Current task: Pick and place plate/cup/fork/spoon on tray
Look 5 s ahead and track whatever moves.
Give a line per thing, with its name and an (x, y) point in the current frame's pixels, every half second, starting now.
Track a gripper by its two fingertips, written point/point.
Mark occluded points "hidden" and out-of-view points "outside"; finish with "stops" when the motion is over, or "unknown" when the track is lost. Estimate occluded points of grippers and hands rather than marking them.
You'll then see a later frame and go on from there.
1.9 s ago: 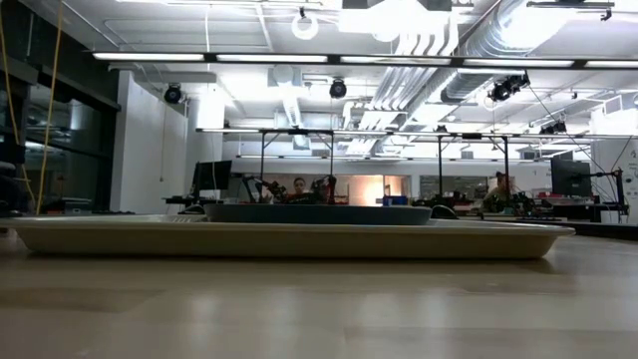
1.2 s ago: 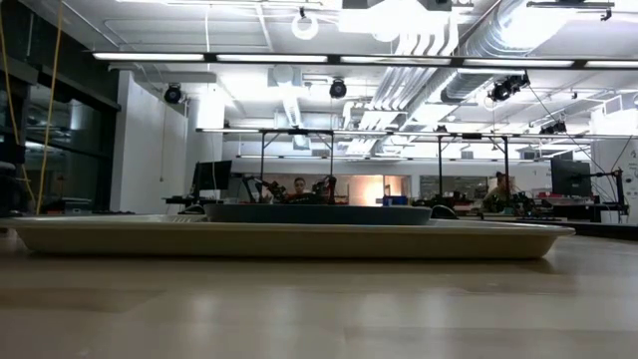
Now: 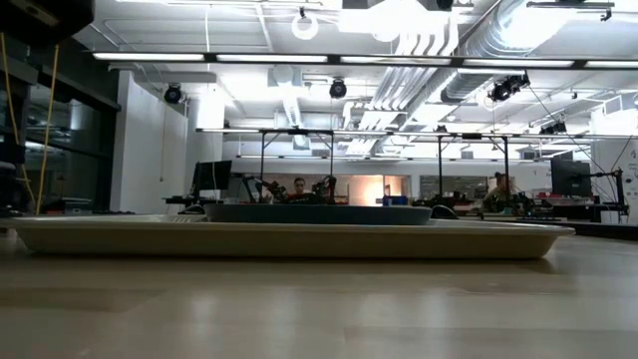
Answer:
blue-gray cup: hidden hidden hidden (245, 17) (324, 87) (391, 142) (391, 183) (392, 187) (392, 191) stops
robot's left gripper: outside outside outside outside (337, 41)/(337, 41) (369, 111)/(369, 111) (375, 147)/(375, 147) (375, 152)/(375, 151) (373, 153)/(377, 151) (372, 153)/(383, 149) (368, 152)/(384, 145)

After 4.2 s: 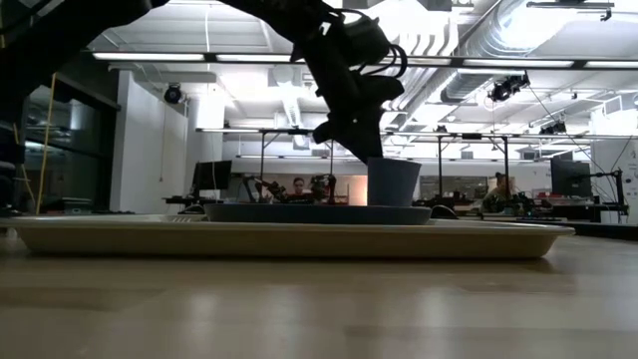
robot's left gripper: (373, 153)/(379, 151) (371, 152)/(385, 147) (366, 143)/(382, 135) (338, 17)/outside outside outside outside outside outside outside outside

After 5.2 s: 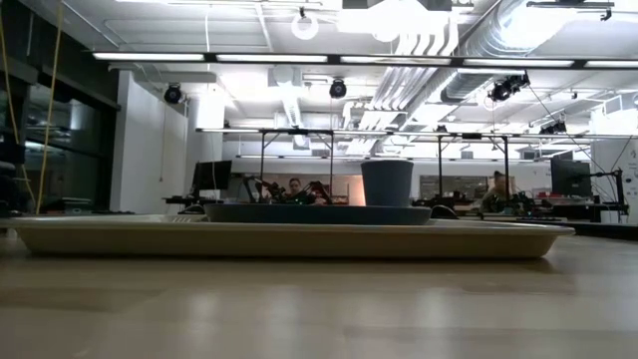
robot's left gripper: outside outside outside outside outside outside outside outside outside (142, 8)/(142, 8) (120, 33)/(120, 33)

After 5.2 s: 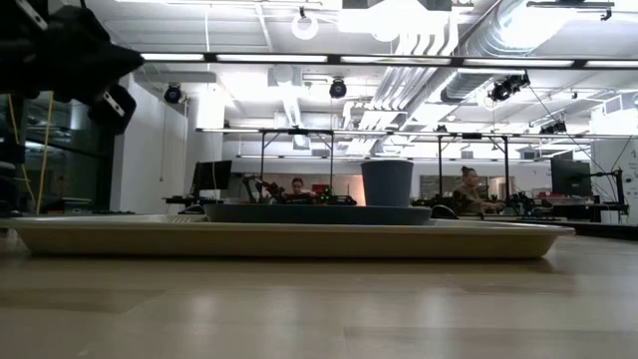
robot's left gripper: (141, 51)/(141, 51) (152, 63)/(152, 63) stops
robot's right gripper: outside outside outside outside outside outside (511, 17)/(511, 17) (507, 88)/(507, 88) stops

